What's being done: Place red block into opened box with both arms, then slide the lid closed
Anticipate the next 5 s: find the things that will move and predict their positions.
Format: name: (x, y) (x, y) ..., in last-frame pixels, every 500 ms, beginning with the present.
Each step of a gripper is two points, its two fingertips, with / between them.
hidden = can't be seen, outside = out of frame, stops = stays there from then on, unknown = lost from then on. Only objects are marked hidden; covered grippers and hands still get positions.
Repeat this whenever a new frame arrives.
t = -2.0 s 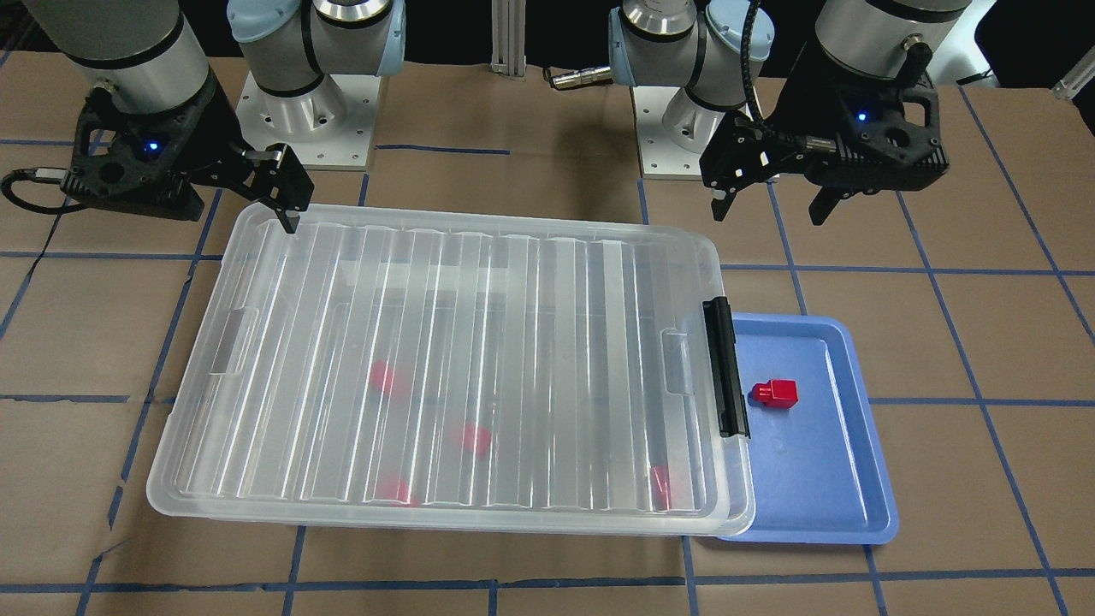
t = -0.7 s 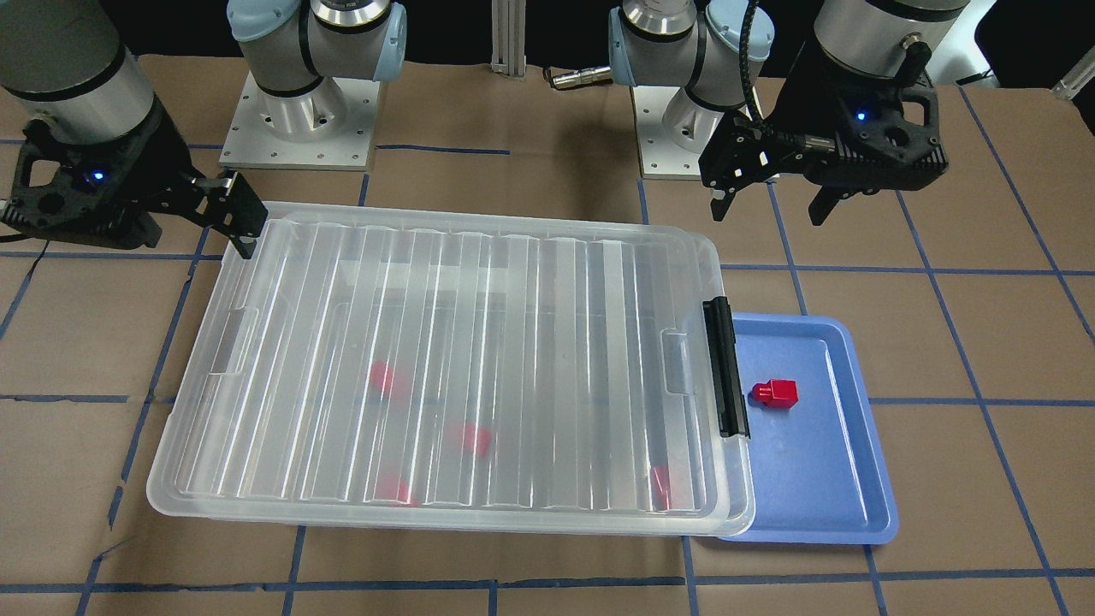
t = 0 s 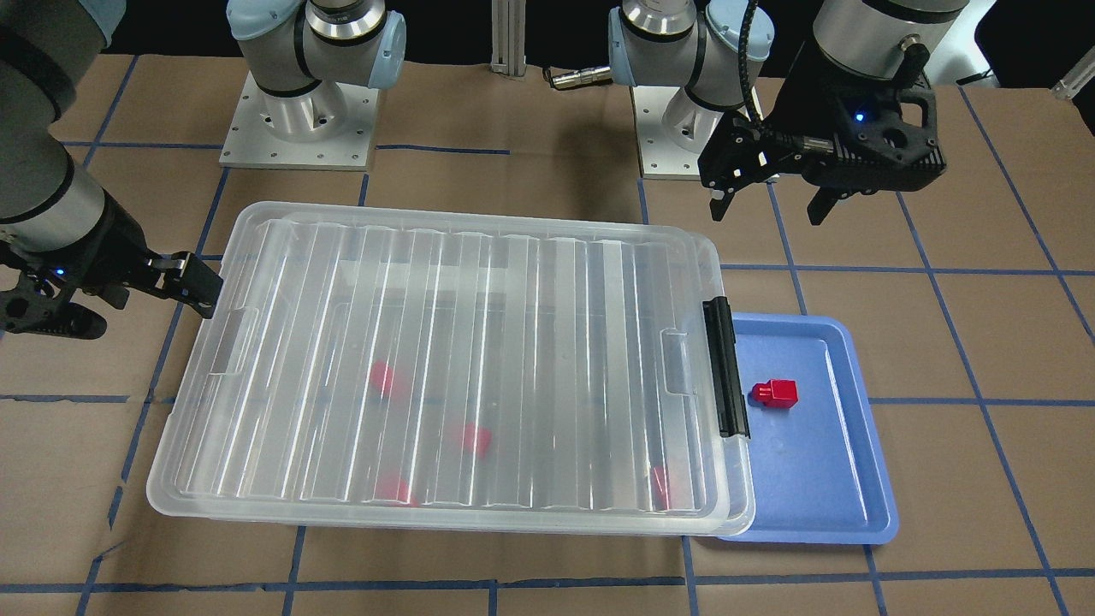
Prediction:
clear ribbed plastic lid: (457, 366) (456, 366) (455, 366) (454, 366) (434, 366) (402, 365) (373, 362) (344, 360) (315, 358) (289, 356) (269, 354)
robot's left gripper: (807, 219)/(718, 214) (807, 216)/(718, 212) (806, 216)/(718, 212) (806, 217)/(718, 212) (805, 219)/(717, 214) (805, 220)/(717, 215) (808, 221)/(720, 217) (810, 221)/(721, 216) (804, 216)/(717, 209) (821, 225)/(733, 210) (838, 246)/(753, 211)
robot's right gripper: (207, 307)/(126, 298) (214, 314)/(137, 305) (226, 311)/(151, 303) (225, 313)/(150, 308) (200, 317)/(123, 316) (173, 318)/(94, 317) (145, 316)/(65, 316) (120, 317)/(38, 318) (86, 311)/(2, 312) (52, 306)/outside (32, 300)/outside

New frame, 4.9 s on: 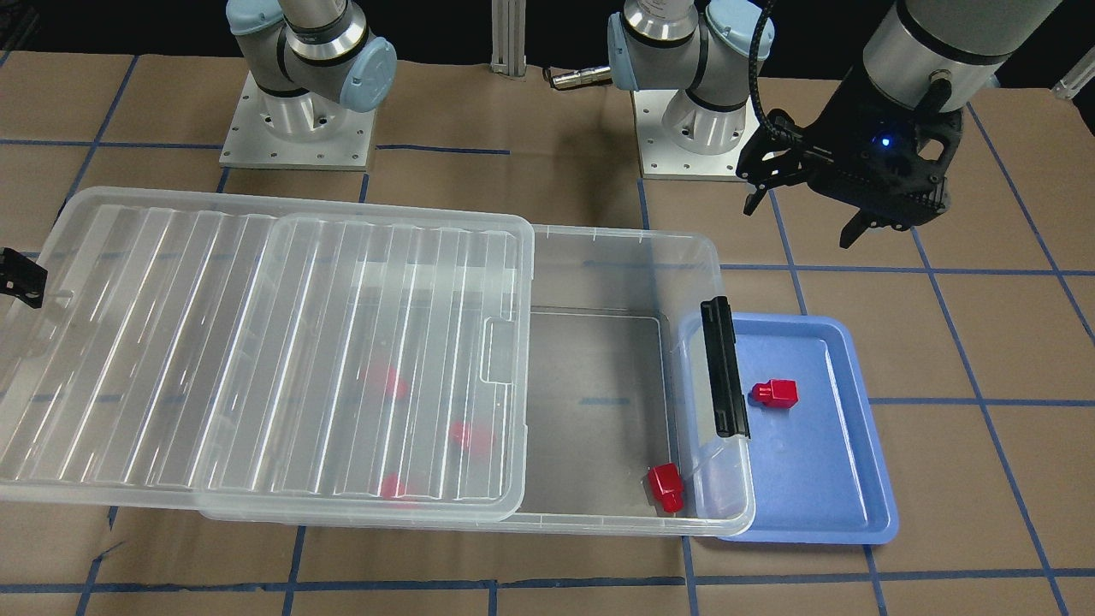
red block: (775, 394) (775, 394) (775, 394) (775, 394) (775, 394) (775, 394) (774, 394) (773, 395) (782, 397) (759, 362) (732, 322)
robot's left gripper: (837, 240)/(751, 210) (878, 277)/(803, 226) (883, 327)/(832, 259) (852, 377)/(817, 310) (832, 395)/(807, 333) (803, 414)/(784, 356) (788, 420)/(771, 364) (777, 414)/(767, 376) (783, 408)/(777, 386) (791, 384)/(784, 360) (751, 340)/(744, 312)
robot's right gripper: (35, 301)/outside (17, 298)/outside (26, 288)/outside (155, 259)/(61, 238) (265, 239)/(177, 216) (284, 236)/(197, 215) stops

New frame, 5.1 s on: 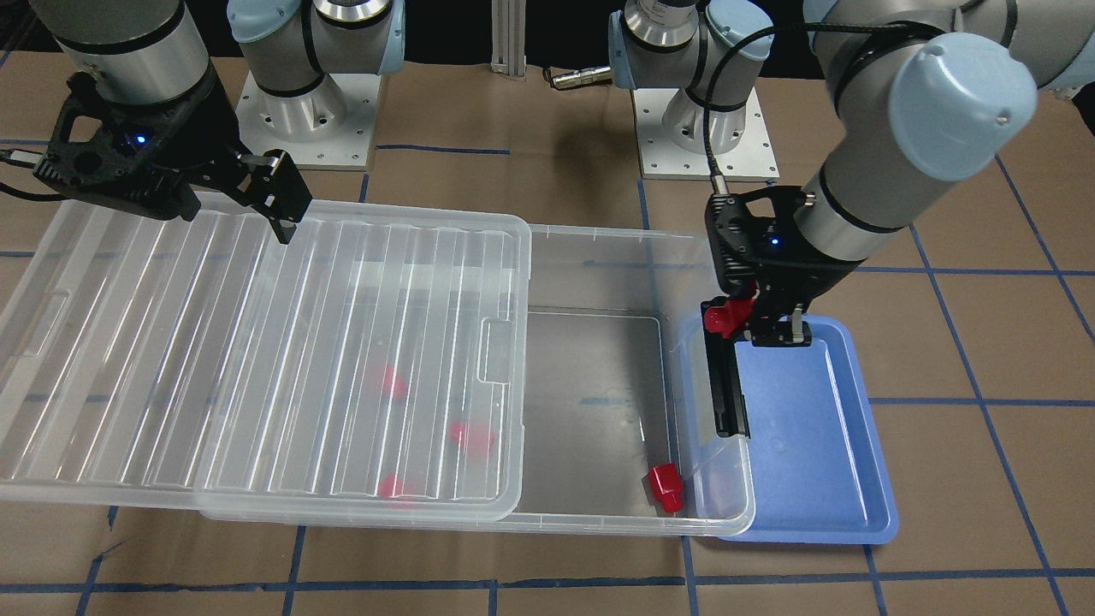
red block: (729, 317) (691, 339) (653, 361) (624, 380) (618, 392) (612, 404) stops
robot's left gripper: (738, 338)/(732, 311) (666, 347)/(663, 320) (642, 375)/(639, 351) (626, 396)/(624, 374) (621, 411)/(619, 389) (615, 421)/(611, 395) (627, 418)/(617, 357) (666, 345)/(654, 275) (700, 291)/(683, 215) (769, 249)/(718, 184) (795, 253)/(711, 216)
robot's right gripper: (286, 236)/(198, 214) (286, 235)/(199, 214) (287, 236)/(200, 215) (285, 233)/(195, 218) (288, 229)/(197, 221) (289, 228)/(197, 220) (277, 228)/(184, 218) (261, 225)/(168, 214) (210, 228)/(119, 211) (92, 228)/outside (14, 228)/outside

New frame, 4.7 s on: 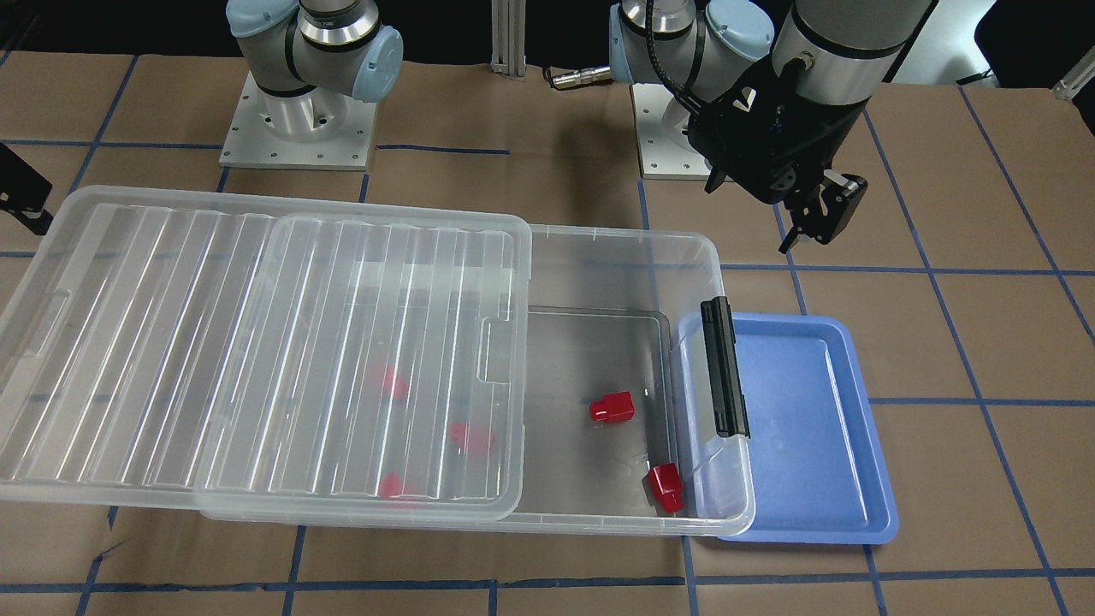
clear ribbed plastic lid: (269, 354) (269, 354) (269, 354) (269, 354) (269, 354) (271, 354) (278, 355) (294, 358) (318, 360) (341, 363) (360, 363)
robot's left gripper: (783, 247)/(715, 193) (794, 251)/(705, 230) (777, 243)/(689, 233) (779, 241)/(690, 232) (786, 241)/(697, 233) stops
robot's right gripper: (46, 227)/outside (0, 236)/outside outside outside outside (10, 270)/outside (37, 271)/outside (59, 280)/outside (76, 285)/(5, 272) (99, 289)/(25, 280) (117, 285)/(42, 275)

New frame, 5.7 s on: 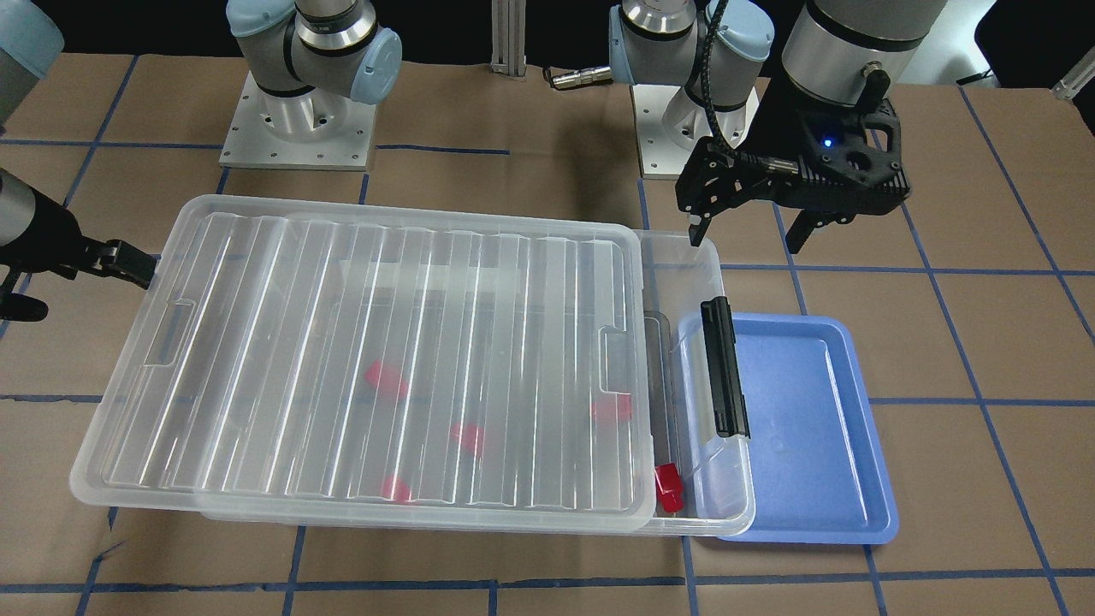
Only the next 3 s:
clear ribbed plastic lid: (388, 363) (404, 364) (423, 365) (443, 366) (457, 366) stops
robot's right gripper: (149, 281)/(77, 271) (163, 284)/(92, 275) (186, 287)/(115, 278) (204, 289)/(132, 280) (207, 291)/(136, 283) (159, 290)/(77, 280) (192, 266)/(103, 254)

